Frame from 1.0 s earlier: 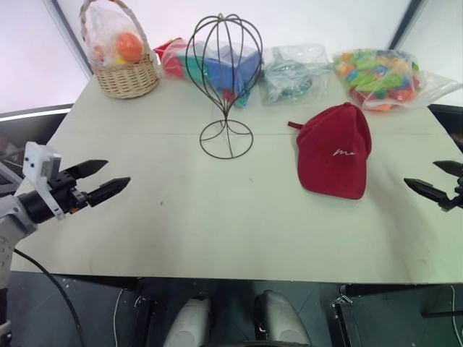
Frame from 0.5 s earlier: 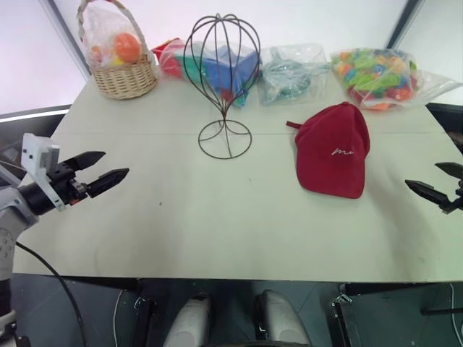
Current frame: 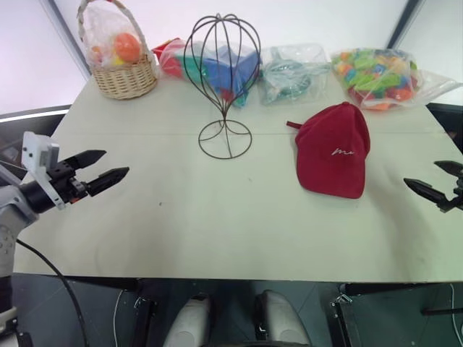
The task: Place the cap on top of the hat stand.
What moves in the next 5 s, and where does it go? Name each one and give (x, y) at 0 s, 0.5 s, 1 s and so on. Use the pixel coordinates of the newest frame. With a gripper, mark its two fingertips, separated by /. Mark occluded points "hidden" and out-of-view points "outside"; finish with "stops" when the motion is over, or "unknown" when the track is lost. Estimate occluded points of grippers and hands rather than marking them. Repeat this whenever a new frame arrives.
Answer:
red baseball cap: (333, 150) (333, 150) (330, 149) (318, 145) (304, 139) (297, 133) hidden hidden hidden (205, 1) (201, 20)
left gripper: (106, 151)/(130, 168) (127, 141)/(141, 160) (151, 143)/(158, 167) (154, 142)/(163, 169) (148, 141)/(160, 166) (143, 145)/(156, 169) (143, 146)/(156, 170) (142, 148)/(156, 170) (144, 148)/(158, 170) (115, 137)/(135, 159) (112, 129)/(132, 152)
right gripper: (433, 162)/(403, 179) (404, 153)/(380, 182) (362, 173)/(351, 206) (344, 171)/(335, 198) (320, 162)/(317, 179) (312, 163)/(314, 168) outside outside outside (239, 13)/(238, 24) (238, 46)/(238, 58)

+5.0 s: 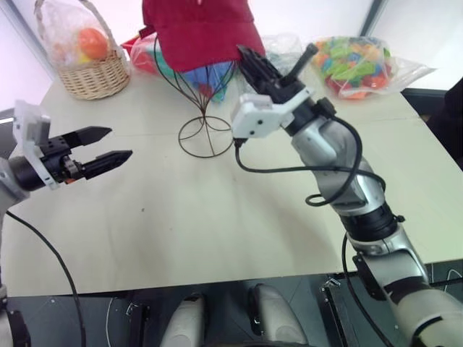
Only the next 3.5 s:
red baseball cap: (201, 20) (202, 53) (210, 71) (213, 73) (213, 77) (209, 74) (205, 70) (203, 66)
left gripper: (112, 129)/(132, 152) (92, 112)/(117, 136) (89, 109)/(115, 131) (96, 110)/(121, 131) (100, 112)/(124, 133) stops
right gripper: (238, 46)/(238, 58) (245, 87)/(244, 98) (252, 115)/(252, 125) (254, 120)/(255, 129) (258, 123)/(258, 134) (266, 118)/(259, 139) (273, 114)/(260, 144) (292, 92)/(268, 131)

